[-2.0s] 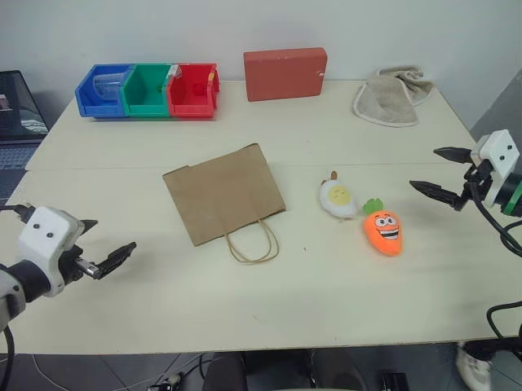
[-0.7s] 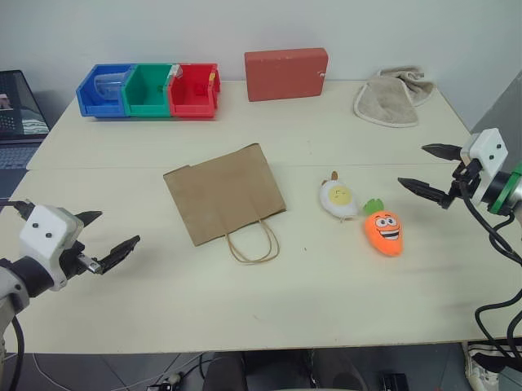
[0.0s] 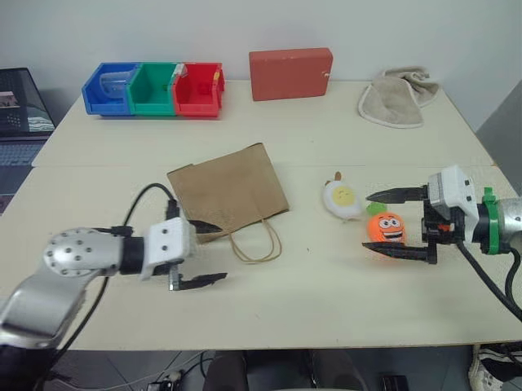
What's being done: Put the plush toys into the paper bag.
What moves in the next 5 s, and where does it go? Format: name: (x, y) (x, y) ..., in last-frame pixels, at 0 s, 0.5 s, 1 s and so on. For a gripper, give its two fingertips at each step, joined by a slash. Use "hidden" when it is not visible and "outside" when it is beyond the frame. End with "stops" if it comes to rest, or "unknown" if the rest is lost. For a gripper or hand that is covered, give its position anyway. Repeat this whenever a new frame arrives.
brown paper bag: (228, 194) (231, 194) (232, 193) (235, 190) (237, 188) (237, 183) (231, 171) (230, 177) (233, 181) stops
fried egg plush toy: (342, 199) (343, 199) (343, 199) (343, 199) (345, 200) (343, 199) (341, 198) (338, 197) (337, 197) (335, 196) (330, 195)
left gripper: (223, 230)/(228, 275) (251, 236)/(254, 268) (255, 243)/(255, 247) (255, 210)/(255, 213) (259, 195)/(259, 198) (254, 165)/(254, 168) (241, 99)/(241, 103) (251, 134)/(251, 137) (257, 168)/(257, 171) stops
right gripper: (365, 198)/(361, 244) (354, 211)/(350, 258) (343, 216)/(338, 259) (290, 223)/(284, 243) (231, 213)/(228, 219) (239, 200)/(232, 209) (250, 204)/(245, 213) (253, 201)/(248, 212) (287, 190)/(277, 211) (345, 200)/(330, 224) (336, 199)/(330, 207)

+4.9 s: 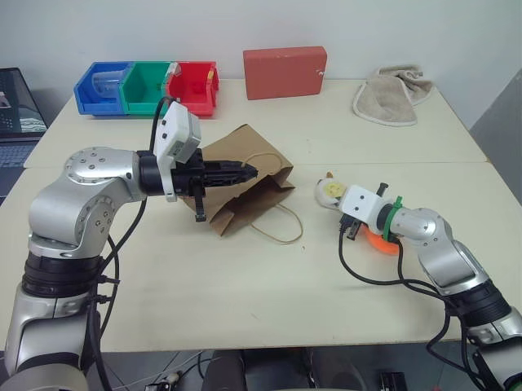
brown paper bag: (233, 181) (233, 179) (236, 178) (238, 178) (240, 179) (241, 179) (241, 179) (243, 180) stops
fried egg plush toy: (332, 194) (321, 201) (269, 194) (248, 194) (247, 196) (247, 196) (247, 196) (247, 198) (248, 200) stops
orange carrot plush toy: (381, 227) (382, 228) (384, 228) (386, 229) (385, 229) (382, 226) (378, 223) (321, 202) (268, 178) (261, 182) (260, 182)
left gripper: (258, 170)/(258, 173) (256, 163)/(256, 166) (262, 159)/(262, 162) (266, 157)/(266, 160) (267, 158)/(267, 161) (266, 160)/(266, 163) (265, 161)/(265, 165) (268, 159)/(268, 163) (272, 157)/(272, 160) (273, 151)/(273, 154) (276, 148)/(276, 152)
right gripper: (337, 199)/(330, 206) (332, 202)/(329, 211) (271, 189)/(267, 196) (256, 178)/(240, 201) (292, 176)/(281, 211) (334, 197)/(326, 220) (376, 218)/(372, 230) (317, 198)/(314, 208) (262, 175)/(259, 185) (267, 164)/(261, 195) (304, 176)/(293, 215)

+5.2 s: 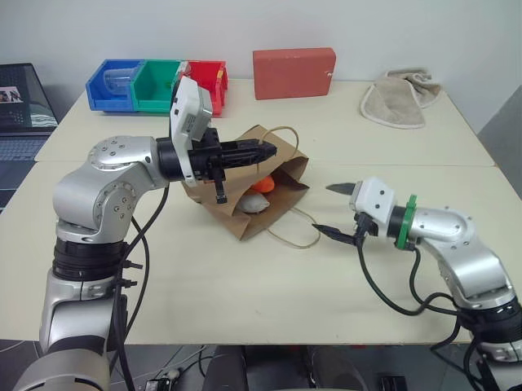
brown paper bag: (245, 182) (245, 182) (257, 180) (272, 178) (284, 177) (285, 177) (286, 177) (288, 177) (291, 178) (312, 189) (329, 200)
left gripper: (277, 148)/(277, 152) (277, 149)/(277, 152) (274, 134)/(277, 140) (270, 116)/(276, 125) (248, 102)/(263, 121) (246, 128)/(264, 151) (245, 154)/(264, 181) (250, 167)/(268, 189) (258, 172)/(264, 180) (275, 178)/(279, 182) (285, 176)/(290, 191)
right gripper: (325, 187)/(312, 225) (316, 215)/(304, 229) (320, 189)/(315, 195) (330, 154)/(327, 158) (344, 116)/(344, 119) (339, 135)/(337, 157) (335, 155)/(329, 194) (332, 165)/(324, 216) (339, 162)/(325, 210) (379, 172)/(359, 221) (406, 184)/(382, 234)

